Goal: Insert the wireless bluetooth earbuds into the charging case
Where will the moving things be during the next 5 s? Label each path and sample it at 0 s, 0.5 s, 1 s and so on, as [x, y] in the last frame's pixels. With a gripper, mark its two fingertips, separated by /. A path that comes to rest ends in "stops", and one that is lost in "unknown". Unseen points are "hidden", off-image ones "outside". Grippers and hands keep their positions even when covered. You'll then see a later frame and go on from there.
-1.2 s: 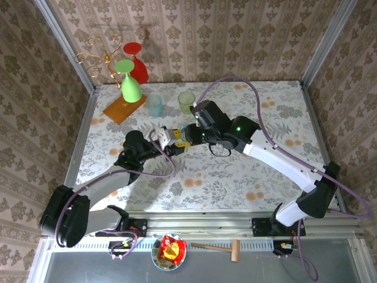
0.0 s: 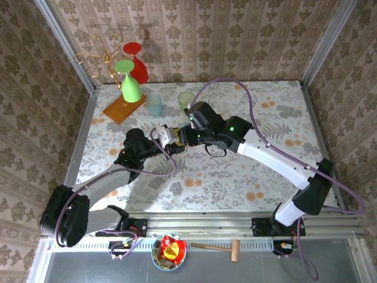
light blue charging case: [187, 132] [186, 128] [186, 131] [185, 131] [185, 129] [185, 126] [191, 131] [202, 141] [207, 146] stops
robot's left gripper: [186, 133]/[189, 140] [184, 129]/[187, 135] [183, 132]/[186, 139] [182, 133]/[185, 140] [183, 129]/[186, 136] [184, 125]/[187, 132] [179, 118]/[190, 135] [172, 135]/[184, 154] [172, 143]/[183, 162] [128, 132]/[149, 139] [115, 136]/[136, 138]
robot's right gripper: [182, 136]/[190, 134] [188, 130]/[200, 128] [185, 114]/[200, 113] [181, 121]/[195, 119] [192, 123]/[203, 126] [187, 121]/[189, 125] [190, 119]/[191, 122] [204, 132]/[207, 134] [206, 138]/[215, 143] [230, 119]/[251, 121] [255, 132]/[276, 134]

